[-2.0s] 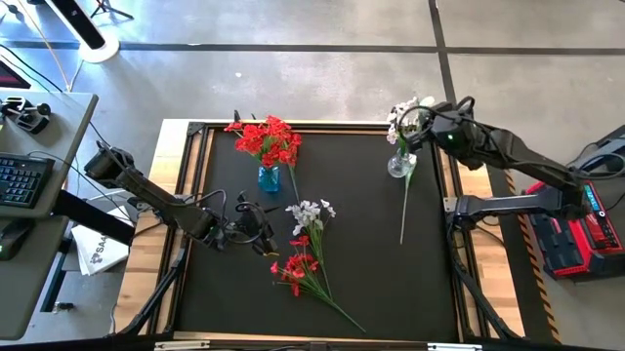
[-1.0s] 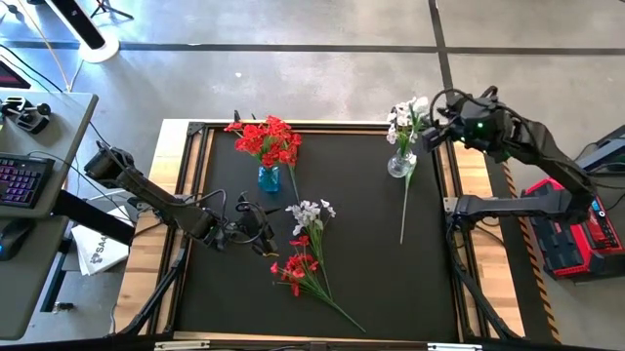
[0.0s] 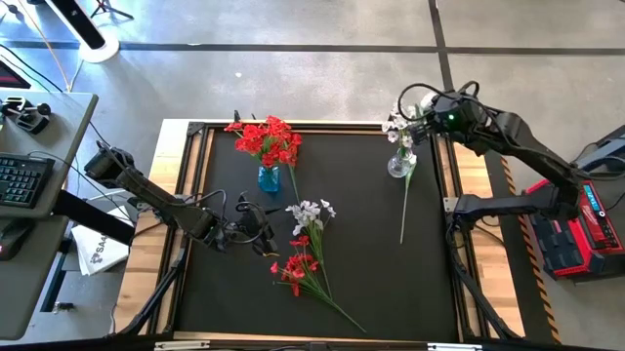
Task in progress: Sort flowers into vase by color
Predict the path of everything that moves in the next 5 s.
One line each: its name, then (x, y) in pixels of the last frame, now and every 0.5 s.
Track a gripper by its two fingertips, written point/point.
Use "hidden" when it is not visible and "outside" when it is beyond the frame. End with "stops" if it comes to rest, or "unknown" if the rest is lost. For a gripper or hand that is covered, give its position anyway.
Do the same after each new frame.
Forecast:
white tulip: (416, 125) (410, 116) (395, 121) (396, 133) stops
pale lilac-white flower bunch: (314, 235) (314, 235) (314, 235) (314, 235) (314, 235) (314, 235) (314, 235) (319, 234) (336, 229) (356, 222) (356, 220)
left gripper: (279, 207)/(279, 254) (279, 207)/(279, 254) (279, 207)/(279, 254) (280, 209)/(279, 255) (280, 216)/(278, 255) (275, 220)/(273, 250) (270, 225)/(268, 244) (268, 226)/(271, 236) (268, 224)/(272, 234) stops
right gripper: (408, 130)/(410, 135) (406, 128)/(408, 133) (399, 133)/(401, 143) (394, 164)/(394, 188) (362, 227)/(363, 243) (343, 230)/(346, 242) (324, 232)/(329, 241) (317, 235)/(321, 239) (342, 232)/(340, 238) (364, 225)/(360, 233) (365, 219)/(360, 232)

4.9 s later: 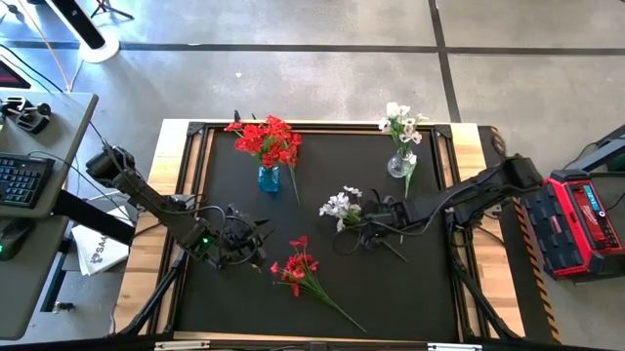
pale lilac-white flower bunch: (356, 219) (353, 220) (357, 200) (405, 180) (427, 142) (424, 127) (417, 130) (413, 135) (409, 142) stops
left gripper: (270, 219)/(274, 229) (270, 219)/(275, 229) (270, 219)/(275, 229) (270, 219)/(275, 228) (270, 218)/(275, 228) (270, 218)/(275, 228) (270, 218)/(275, 228) (270, 218)/(275, 228) (275, 220)/(278, 230) (282, 229)/(281, 242) (290, 243)/(282, 260)
right gripper: (365, 216)/(359, 232) (364, 227)/(360, 233) (369, 208)/(366, 213) (408, 189)/(404, 193) (422, 157)/(418, 161) (418, 145)/(413, 149) (412, 148)/(408, 152) (408, 148)/(405, 156) (413, 148)/(404, 165) (409, 164)/(398, 182) (395, 188)/(389, 202)

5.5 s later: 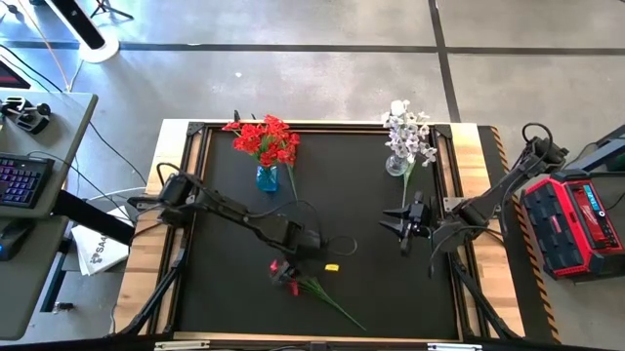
red flower bunch: (308, 277) (295, 268) (248, 240) (247, 239) (247, 239) (249, 233) (250, 228) (252, 222) (254, 220) (248, 211) (248, 211)
left gripper: (298, 257)/(283, 277) (285, 257)/(280, 263) (249, 239)/(245, 244) (254, 232)/(240, 250) (260, 230)/(245, 252) (259, 230)/(247, 246) (258, 231)/(250, 240) (257, 231)/(252, 234) (258, 227)/(253, 230) (254, 218)/(249, 221) (256, 221)/(249, 226)

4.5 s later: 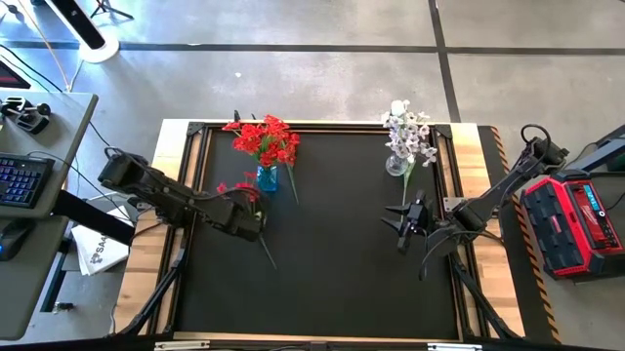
red flower bunch: (248, 211) (248, 211) (246, 211) (238, 210) (238, 210) (237, 210) (257, 213) (276, 217) (289, 214) (274, 185) (240, 165)
left gripper: (254, 218)/(249, 221) (256, 221)/(249, 226) (254, 223)/(248, 227) (248, 218)/(237, 224) (252, 231)/(233, 240) (245, 230)/(239, 232) (256, 228)/(251, 231) (266, 225)/(264, 229) (272, 217)/(271, 222) (260, 187)/(262, 192) (233, 172)/(237, 175)

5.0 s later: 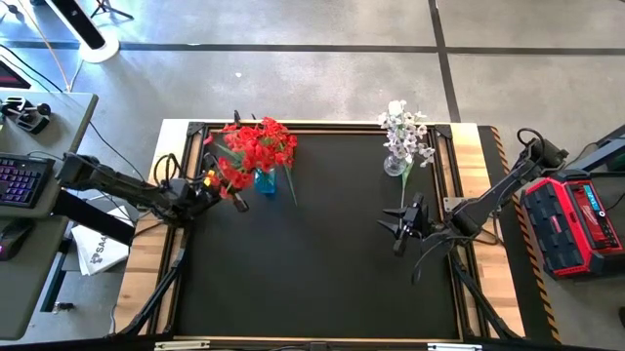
white tulip: (395, 131) (395, 131) (395, 131) (395, 131) (395, 131) (395, 131) (395, 131) (395, 131) (395, 131) (399, 129) (408, 130)
white tulip: (404, 189) (404, 189) (404, 189) (404, 189) (404, 189) (404, 189) (404, 189) (404, 189) (408, 190) (403, 206) (376, 232)
pale lilac-white flower bunch: (406, 147) (406, 147) (406, 147) (406, 147) (406, 147) (406, 147) (406, 147) (406, 147) (406, 147) (398, 143) (385, 133)
red flower bunch: (240, 165) (249, 157) (251, 159) (249, 158) (247, 159) (249, 163) (252, 167) stops
left gripper: (233, 172)/(237, 175) (246, 169)/(249, 174) (251, 167)/(253, 172) (251, 163)/(253, 171) (251, 159)/(253, 179) (258, 184)/(256, 203) (264, 209)/(258, 227) (264, 225)/(261, 239) (263, 228)/(263, 239) (264, 230)/(267, 240) (272, 235)/(275, 245)
right gripper: (382, 211)/(377, 221) (380, 211)/(376, 221) (379, 214)/(375, 224) (379, 215)/(376, 226) (380, 212)/(377, 223) (387, 207)/(382, 221) (393, 203)/(388, 220) (406, 194)/(396, 200) (411, 191)/(404, 193) (406, 205)/(402, 208) (381, 230)/(380, 236)

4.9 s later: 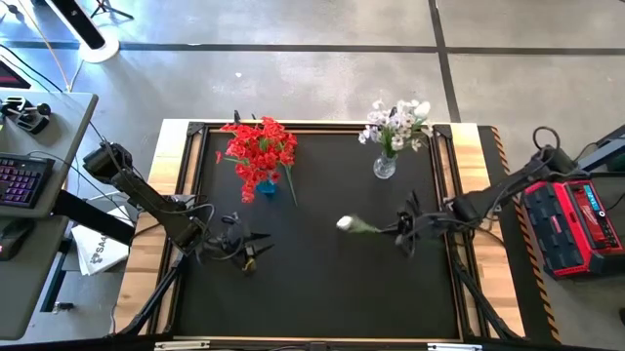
white tulip: (408, 130) (408, 130) (408, 130) (408, 130) (408, 130) (408, 130) (408, 130) (408, 130) (417, 128) (434, 131) (441, 136)
white tulip: (378, 230) (370, 241) (364, 250) (368, 234) (385, 193) (426, 159) (422, 151) (405, 150) (397, 150) stops
cream-white blossom sprig: (406, 136) (406, 136) (406, 136) (406, 136) (406, 136) (406, 136) (406, 136) (406, 136) (414, 133) (424, 135) (426, 139)
left gripper: (270, 235)/(273, 245) (279, 236)/(282, 246) (286, 236)/(288, 248) (287, 238)/(288, 249) (286, 239)/(287, 249) (286, 237)/(288, 248) (286, 237)/(288, 248) (286, 237)/(288, 248) (286, 237)/(288, 248) (286, 230)/(289, 241) (286, 223)/(289, 234)
right gripper: (383, 228)/(382, 233) (374, 235)/(374, 246) (364, 243)/(365, 256) (363, 232)/(363, 238) (387, 192)/(384, 196) (423, 159)/(419, 164) (420, 153)/(416, 157) (406, 152)/(403, 157) (401, 148)/(399, 155) (402, 140)/(397, 153) (398, 136)/(392, 154)

